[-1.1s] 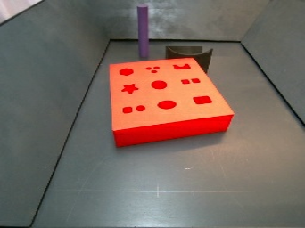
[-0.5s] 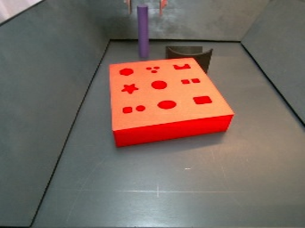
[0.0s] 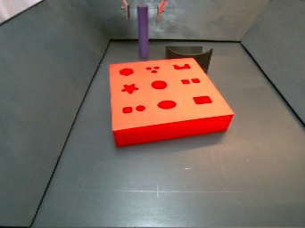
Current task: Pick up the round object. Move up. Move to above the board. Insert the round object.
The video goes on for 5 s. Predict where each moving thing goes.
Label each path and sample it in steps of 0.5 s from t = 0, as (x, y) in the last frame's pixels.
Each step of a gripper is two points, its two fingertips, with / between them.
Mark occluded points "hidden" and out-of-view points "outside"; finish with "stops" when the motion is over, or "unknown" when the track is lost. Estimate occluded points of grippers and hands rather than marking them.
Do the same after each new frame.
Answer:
purple cylinder: (143, 31) (142, 31) (144, 30) (146, 27) (148, 20) (150, 11) (150, 7) (149, 8) (150, 10) (153, 14) (161, 23)
gripper: (158, 21)/(131, 20) (152, 22)/(136, 21) (151, 19)/(139, 19) (154, 18)/(142, 17) (155, 6)/(142, 6) outside outside outside outside outside outside

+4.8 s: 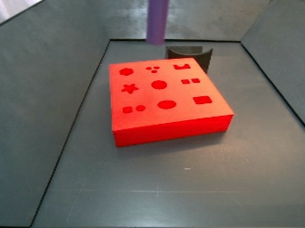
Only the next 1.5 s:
purple cylinder: (158, 17) (166, 31) (163, 48) (159, 51)
gripper: outside (182, 17)/(161, 14) (175, 37)/(156, 34) (171, 42)/(152, 39)

